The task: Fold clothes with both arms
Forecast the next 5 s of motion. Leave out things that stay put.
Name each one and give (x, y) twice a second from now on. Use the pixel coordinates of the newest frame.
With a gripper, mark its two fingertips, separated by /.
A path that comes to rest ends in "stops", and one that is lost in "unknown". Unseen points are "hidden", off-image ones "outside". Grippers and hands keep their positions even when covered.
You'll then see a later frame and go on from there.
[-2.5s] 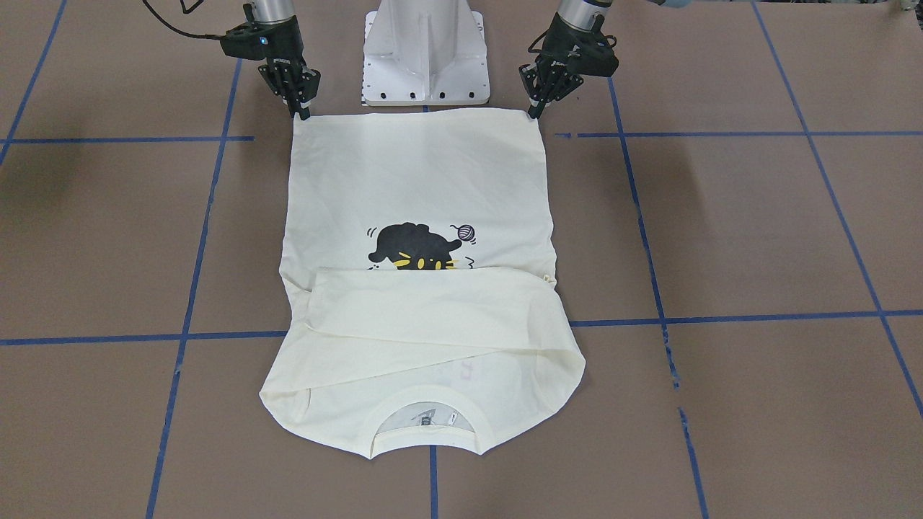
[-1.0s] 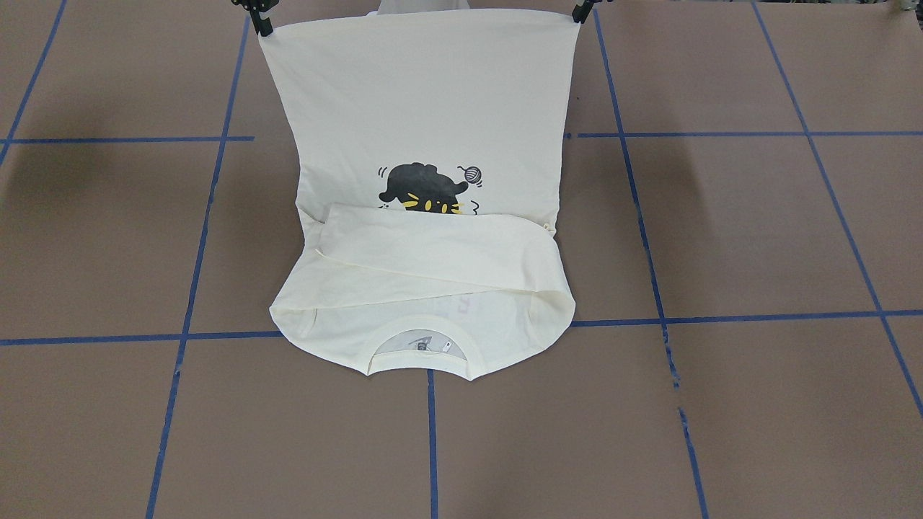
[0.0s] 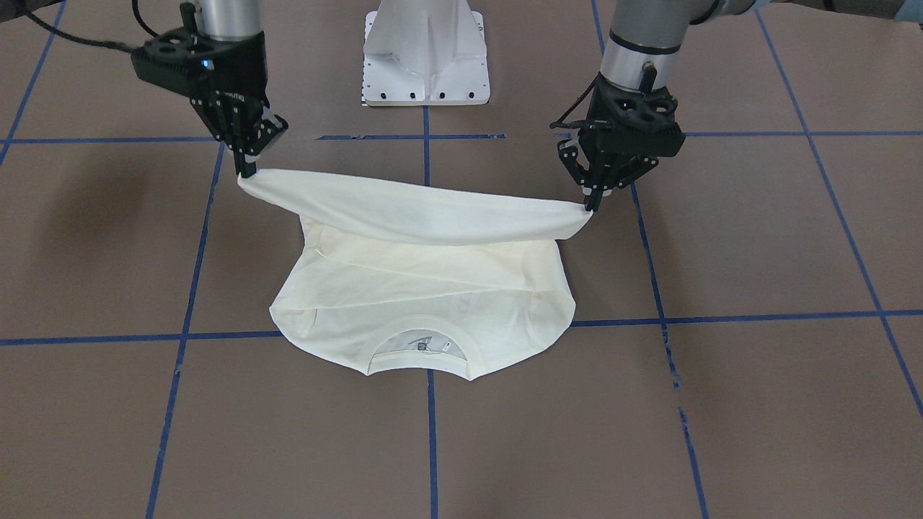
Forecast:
cream T-shirt with cat print: (421, 267) (421, 278) (422, 282) (422, 284) (423, 285) (423, 285) (423, 285) (430, 287) (480, 306) (492, 328) (504, 350)
robot's left gripper: (590, 208)/(590, 208) (569, 295)/(568, 295) (571, 334)/(570, 334) (579, 330)/(559, 326) (606, 259)/(556, 244) (575, 213)/(542, 205) (554, 208)/(536, 204) (560, 220)/(559, 220) (635, 298)/(634, 298) (649, 419)/(648, 419) (659, 443)/(650, 441)
robot's right gripper: (248, 174)/(247, 173) (249, 297)/(248, 297) (266, 345)/(265, 344) (285, 345)/(257, 335) (286, 329)/(230, 318) (285, 327)/(230, 316) (286, 326)/(230, 316) (285, 327)/(229, 316) (285, 327)/(229, 316) (287, 323)/(231, 313) (303, 315)/(248, 305)

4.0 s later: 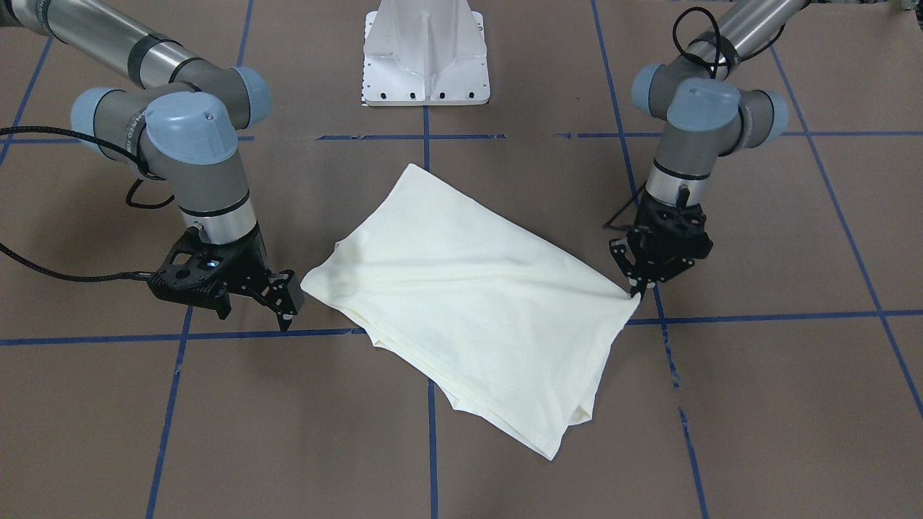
cream T-shirt with cat print: (480, 306) (492, 328) (504, 350) (509, 360) (509, 360) (509, 361) (511, 361) (512, 362) (457, 337) (432, 323) (422, 315)
robot's left gripper: (634, 297)/(633, 297) (649, 418)/(648, 418) (659, 443)/(650, 441) (672, 395)/(615, 378) (670, 359)/(615, 341) (671, 356)/(616, 338) (672, 356)/(617, 339) (672, 357)/(617, 339) (667, 353)/(612, 337) (645, 343)/(592, 325) (577, 273)/(531, 255)
robot's right gripper: (285, 327)/(229, 316) (287, 324)/(231, 313) (303, 315)/(248, 305) (363, 325)/(313, 309) (417, 347)/(378, 332) (425, 330)/(395, 318) (420, 324)/(394, 315) (409, 319)/(407, 318) (367, 281)/(365, 281) (335, 245)/(326, 243) (337, 210)/(293, 207)

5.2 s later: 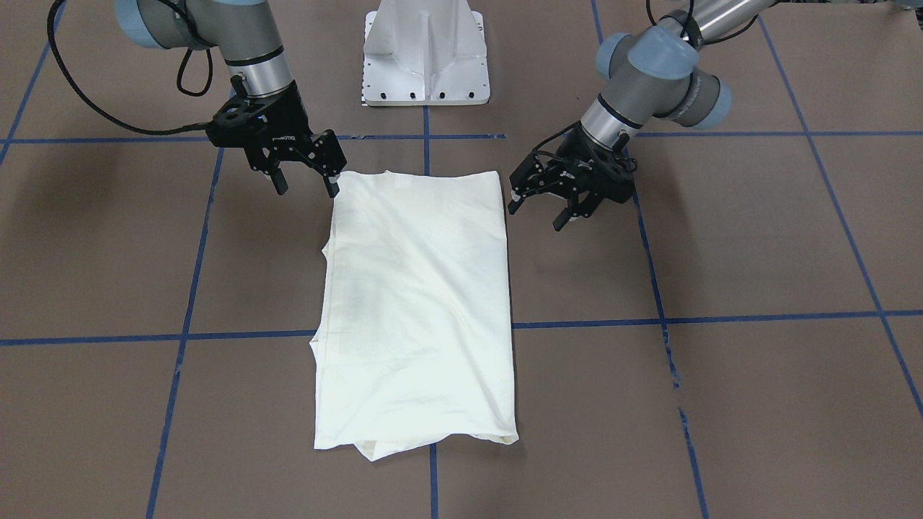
robot's left gripper: (553, 228)/(511, 213) (508, 188)/(485, 182) (501, 181)/(483, 177) (500, 183)/(484, 180) (494, 183)/(487, 182) stops
robot's right gripper: (334, 197)/(287, 194) (333, 194)/(286, 192) (334, 195)/(286, 192) (333, 195)/(286, 193) (333, 196)/(286, 194) (330, 211)/(289, 202) (348, 222)/(314, 211) (376, 198)/(344, 183) (389, 185)/(360, 167) (402, 193)/(376, 175) (405, 196)/(382, 180)

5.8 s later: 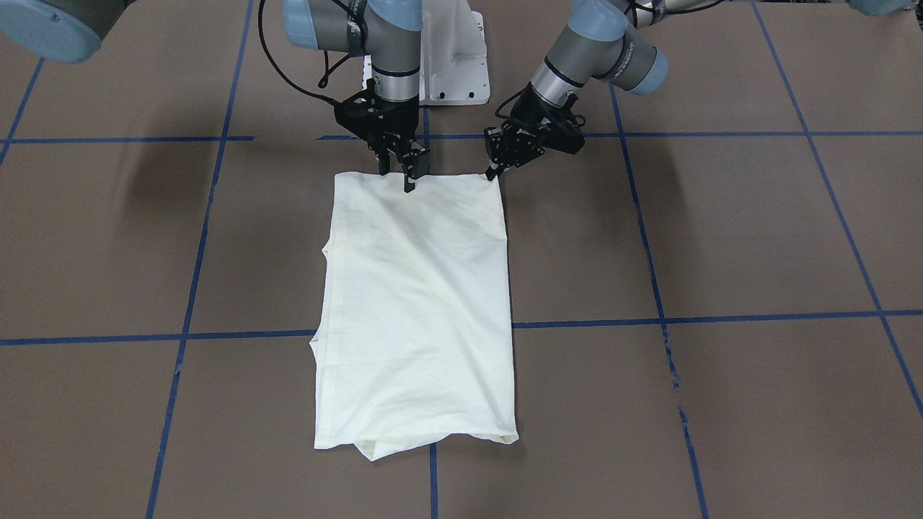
cream T-shirt with cat print: (417, 311) (417, 312) (417, 313) (422, 282) (428, 242) (434, 206) (432, 227) (430, 248) (428, 257) stops
robot's left gripper: (490, 179)/(489, 179) (490, 179)/(489, 179) (490, 179)/(489, 179) (486, 163)/(485, 163) (494, 90)/(493, 90) (492, 87)/(491, 86) (484, 156)/(483, 155) (483, 233)/(482, 233) (486, 281)/(485, 281) (493, 298)/(491, 298) (520, 299)/(483, 294)
robot's right gripper: (408, 192)/(385, 176) (406, 195)/(387, 181) (400, 191)/(398, 190) (394, 183)/(392, 182) (375, 100)/(374, 99) (373, 105)/(372, 105) (375, 177)/(373, 176) (373, 223)/(372, 223) (376, 275)/(374, 274) (372, 287)/(370, 286) (385, 293)/(355, 280)

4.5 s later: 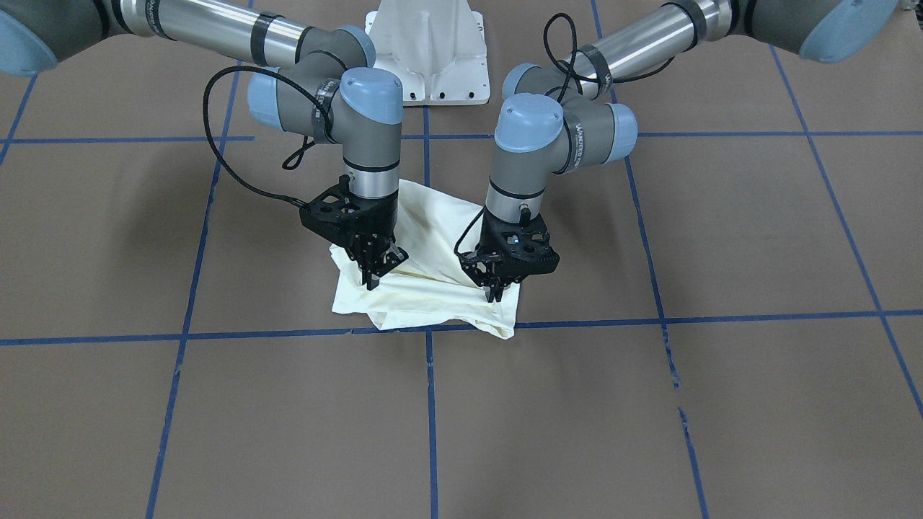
robot's left gripper: (495, 299)/(490, 299) (526, 298)/(484, 292) (549, 296)/(497, 284) stops
robot's right gripper: (372, 288)/(369, 287) (387, 291)/(355, 277) (405, 263)/(357, 251) (400, 255)/(362, 246) (376, 259)/(364, 257) (341, 293)/(339, 292) (350, 309)/(312, 309) (383, 270)/(330, 272) (384, 253)/(346, 257) (381, 249)/(350, 253) (366, 254)/(364, 254)

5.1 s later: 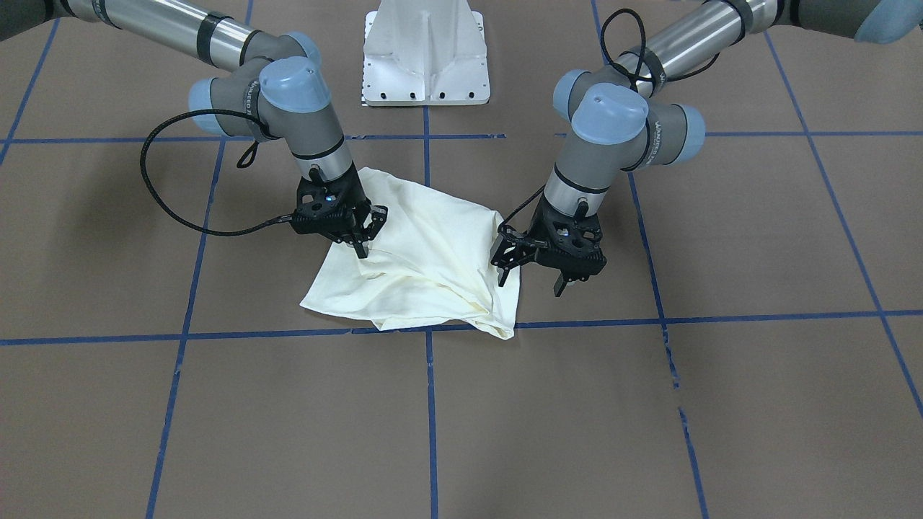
cream T-shirt with cat print: (418, 258) (409, 270) (407, 272) (406, 274) (405, 274) (405, 274) (405, 273) (404, 271) (410, 268) (415, 264) (418, 262)
robot's left gripper: (554, 293)/(502, 284) (552, 292)/(501, 282) (535, 283)/(485, 270) (490, 244)/(446, 227) (480, 240)/(440, 219) (475, 241)/(436, 219) (465, 225)/(429, 203) (472, 219)/(446, 202) (468, 213)/(466, 212) (479, 211)/(477, 210) (503, 221)/(480, 203)
robot's right gripper: (363, 257)/(363, 257) (333, 290)/(333, 290) (337, 304)/(326, 304) (339, 306)/(291, 307) (338, 305)/(283, 306) stops

